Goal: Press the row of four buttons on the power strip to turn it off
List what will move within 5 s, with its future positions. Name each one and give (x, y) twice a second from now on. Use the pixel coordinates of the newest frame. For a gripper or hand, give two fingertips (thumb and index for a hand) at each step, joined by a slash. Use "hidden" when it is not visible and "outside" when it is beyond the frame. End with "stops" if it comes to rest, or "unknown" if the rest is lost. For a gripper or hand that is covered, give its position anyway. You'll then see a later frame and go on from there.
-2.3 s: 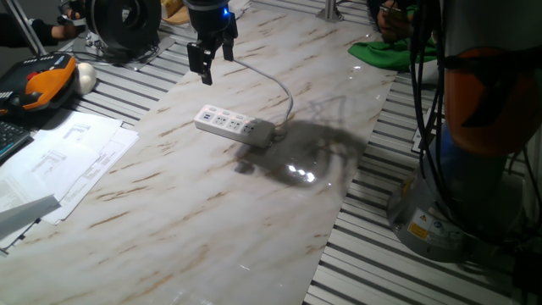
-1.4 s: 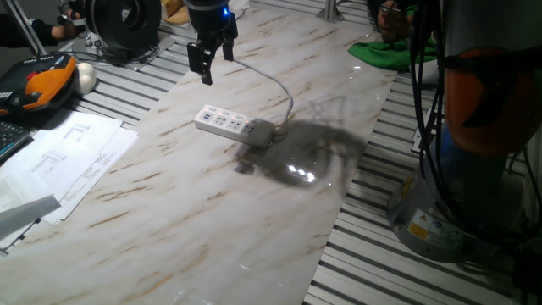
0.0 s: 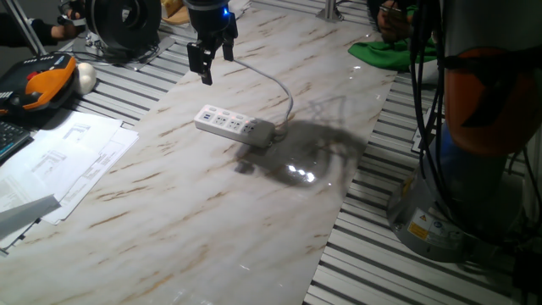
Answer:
hand on the left: (75, 27)/(80, 15) (75, 26)/(80, 15) (75, 26)/(80, 15) (74, 26)/(80, 15) (73, 26)/(79, 15) (72, 25)/(78, 15) (71, 23)/(77, 14) outside outside outside (66, 1)/(72, 2)
gripper: (209, 83)/(230, 61) (215, 83)/(227, 66) (220, 80)/(224, 72) (222, 76)/(222, 76) (222, 76)/(222, 76) (222, 76)/(222, 76) (222, 76)/(222, 76) (222, 76)/(222, 76) (222, 76)/(222, 76) (225, 78)/(225, 78) (237, 89)/(237, 89)

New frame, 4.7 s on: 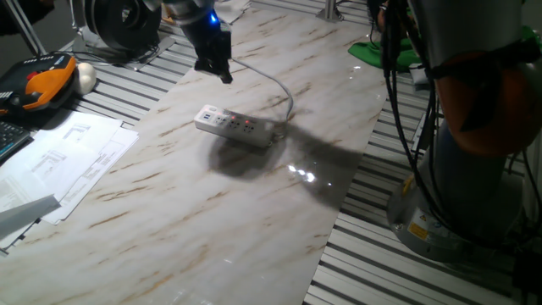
hand on the left: outside (67, 1)/(73, 3) (71, 3)/(78, 6) (72, 3)/(80, 6) (73, 3)/(81, 7) (74, 5)/(81, 9) stops
gripper: (229, 81)/(229, 81) (241, 95)/(241, 95) (245, 107)/(245, 107) (251, 118)/(251, 118) (252, 112)/(252, 112) (254, 114)/(254, 114) (256, 118)/(256, 118) (257, 121)/(257, 121) stops

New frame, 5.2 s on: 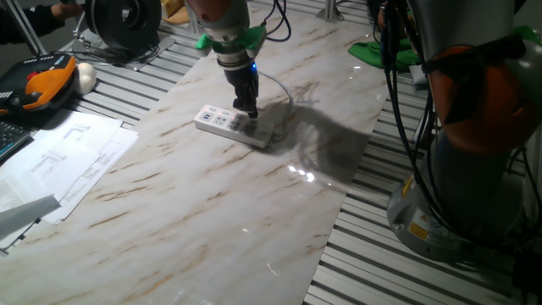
hand on the left: (74, 6)/(82, 10) (71, 5)/(79, 8) (71, 6)/(79, 10) (71, 7)/(79, 11) (70, 5)/(78, 9) (69, 3)/(76, 7) (67, 4)/(74, 8) (65, 5)/(72, 10) (64, 4)/(71, 8) stops
gripper: (257, 120)/(257, 120) (249, 115)/(249, 115) (242, 116)/(242, 116) (243, 119)/(243, 119) (243, 119)/(243, 119) (240, 112)/(240, 112) (232, 113)/(232, 113) (229, 114)/(229, 114) (229, 115)/(229, 115) (221, 109)/(221, 109) (214, 110)/(214, 110)

